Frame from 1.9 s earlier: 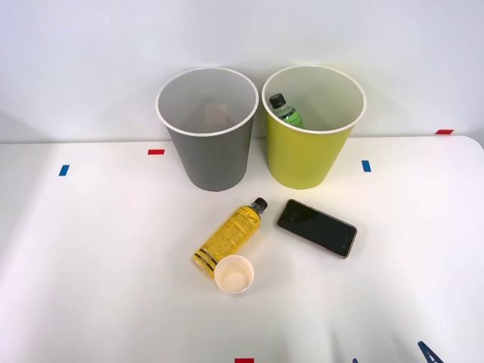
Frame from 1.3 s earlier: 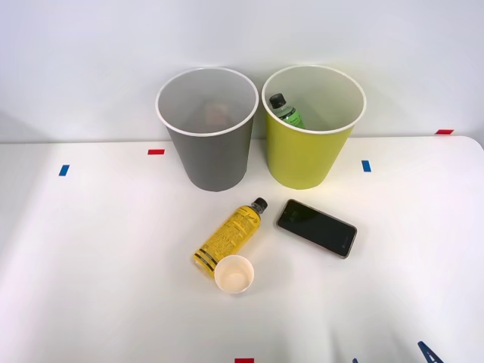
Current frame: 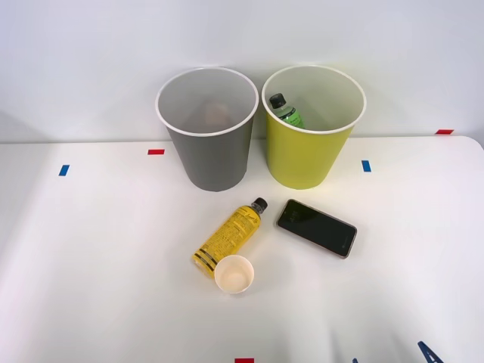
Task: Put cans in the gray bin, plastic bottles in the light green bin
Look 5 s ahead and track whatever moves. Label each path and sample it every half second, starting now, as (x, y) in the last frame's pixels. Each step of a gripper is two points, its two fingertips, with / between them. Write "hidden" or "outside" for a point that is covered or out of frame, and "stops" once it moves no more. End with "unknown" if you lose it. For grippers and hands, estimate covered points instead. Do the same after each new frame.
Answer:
robot's right gripper: (358, 361)/(419, 347) (360, 354)/(421, 340) (354, 311)/(409, 296) (353, 303)/(406, 292) (334, 267)/(384, 282) (292, 238)/(337, 263) (269, 227)/(311, 254) (269, 224)/(311, 252) (258, 219)/(299, 247) (236, 207)/(272, 240) (230, 206)/(265, 238)

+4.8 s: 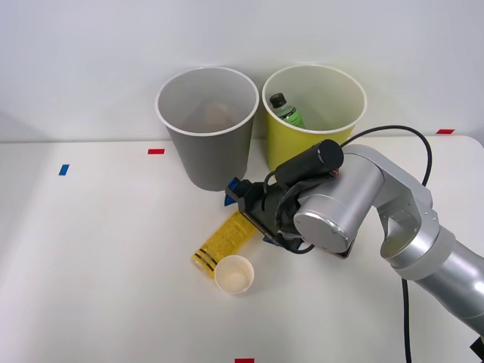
yellow plastic bottle: (229, 238) (229, 238) (229, 238) (229, 238) (230, 239) (219, 238) (205, 238) (201, 230) (218, 211) (248, 155) (276, 106)
robot's right gripper: (230, 206)/(264, 238) (228, 209)/(262, 240) (228, 210)/(261, 241) (221, 211)/(254, 241) (227, 214)/(253, 236) (242, 226)/(245, 228) (218, 231)/(221, 234) (209, 212)/(213, 216) (215, 186)/(219, 189) (243, 126)/(249, 125) (263, 30)/(269, 29)

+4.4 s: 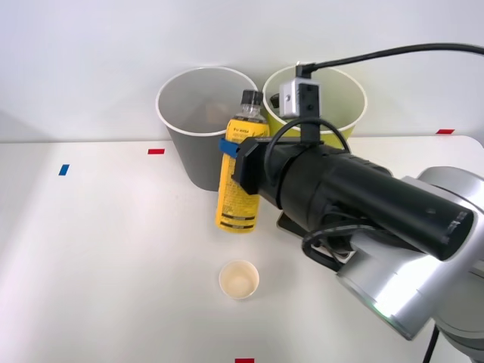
yellow plastic bottle: (243, 165) (271, 116) (298, 67) (316, 35) (314, 36) (313, 53) (316, 103) (318, 136) stops
robot's right gripper: (234, 141)/(239, 141) (253, 47)/(259, 47) outside (315, 10)/(320, 9) (314, 13)/(319, 12) (290, 19)/(331, 9) (293, 33)/(347, 22) (311, 103)/(368, 92) (339, 180)/(396, 168) (362, 231)/(422, 223) (372, 233)/(434, 231)

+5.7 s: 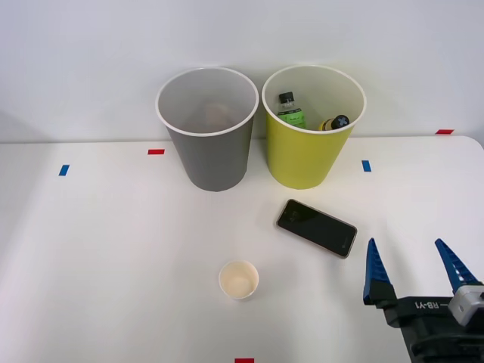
robot's right gripper: (375, 243)/(436, 244) (366, 299)/(432, 289) (352, 346)/(414, 329) outside/(401, 345) stops

